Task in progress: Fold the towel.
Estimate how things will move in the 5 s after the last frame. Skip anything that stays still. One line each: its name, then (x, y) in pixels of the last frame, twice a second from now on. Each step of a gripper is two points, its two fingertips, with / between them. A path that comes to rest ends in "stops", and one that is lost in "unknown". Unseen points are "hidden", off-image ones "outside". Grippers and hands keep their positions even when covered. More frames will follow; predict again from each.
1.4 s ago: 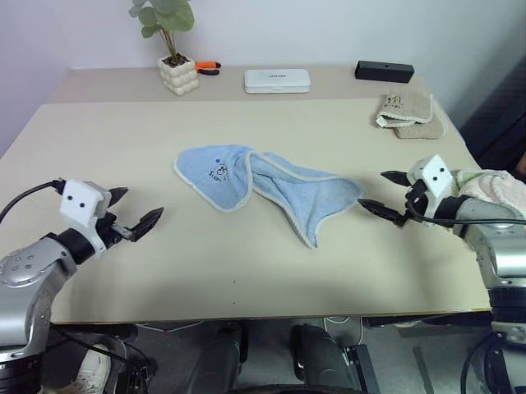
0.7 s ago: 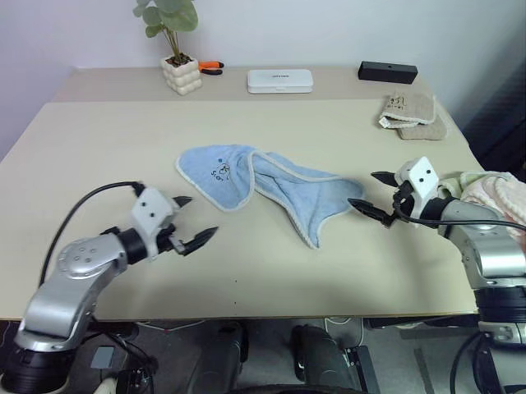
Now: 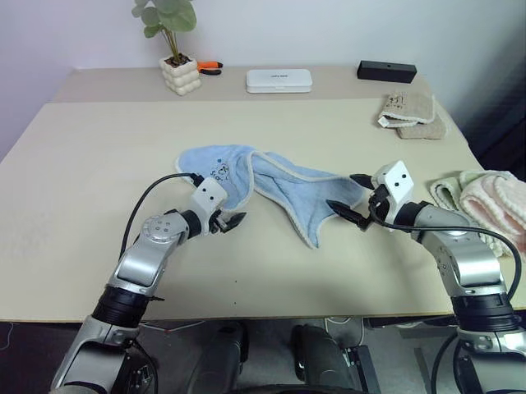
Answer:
light blue towel: (270, 185) (271, 185) (273, 185) (267, 186) (252, 194) (236, 202) (234, 200) stops
left gripper: (224, 198)/(247, 213) (213, 191)/(228, 200) (203, 184)/(210, 188) (178, 179)/(183, 181) (145, 197)/(150, 200) (113, 215)/(117, 218) (96, 191)/(109, 192) (77, 176)/(104, 176) (95, 174)/(129, 178) (171, 187)/(199, 203) (214, 195)/(238, 218)
right gripper: (349, 176)/(326, 200) (349, 177)/(335, 192) (349, 178)/(344, 185) (352, 173)/(351, 176) (354, 183)/(353, 187) (356, 193)/(355, 198) (354, 161)/(347, 172) (363, 143)/(349, 162) (372, 150)/(353, 169) (344, 174)/(336, 184) (337, 190)/(335, 195)

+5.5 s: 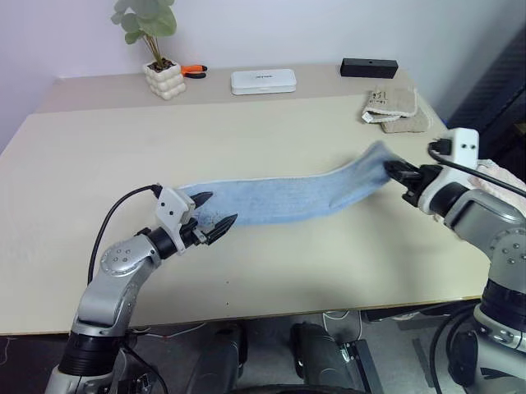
light blue towel: (289, 194) (256, 201) (256, 201) (256, 201) (256, 201) (242, 198) (224, 195) (220, 197) (219, 200) stops
left gripper: (213, 193)/(238, 214) (210, 194)/(235, 215) (190, 195)/(219, 212) (192, 204)/(210, 212) (198, 216)/(202, 213) (191, 198)/(194, 197) (185, 184)/(188, 185) (211, 194)/(214, 197) (207, 196)/(210, 198) (202, 198)/(206, 200) (194, 201)/(198, 203)
right gripper: (385, 162)/(385, 166) (282, 208)/(280, 210) (296, 183)/(287, 197) (290, 168)/(278, 195) (279, 155)/(265, 195) (275, 164)/(263, 204) (275, 170)/(262, 209) (272, 176)/(259, 212) (257, 186)/(248, 209) (242, 195)/(237, 206) (238, 198)/(234, 205)

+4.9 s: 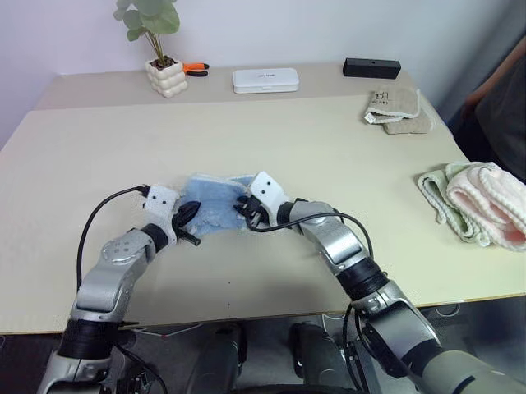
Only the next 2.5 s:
light blue towel: (216, 203) (217, 203) (218, 204) (268, 191) (328, 177) (388, 163)
left gripper: (198, 201)/(201, 203) (180, 201)/(183, 203) (161, 200)/(164, 203) (170, 196)/(173, 198) (180, 190)/(183, 192) (190, 185)/(193, 186)
right gripper: (238, 198)/(233, 206) (239, 197)/(236, 203) (241, 196)/(239, 199) (296, 175)/(295, 183) (362, 151)/(361, 166) (428, 127)/(427, 149)

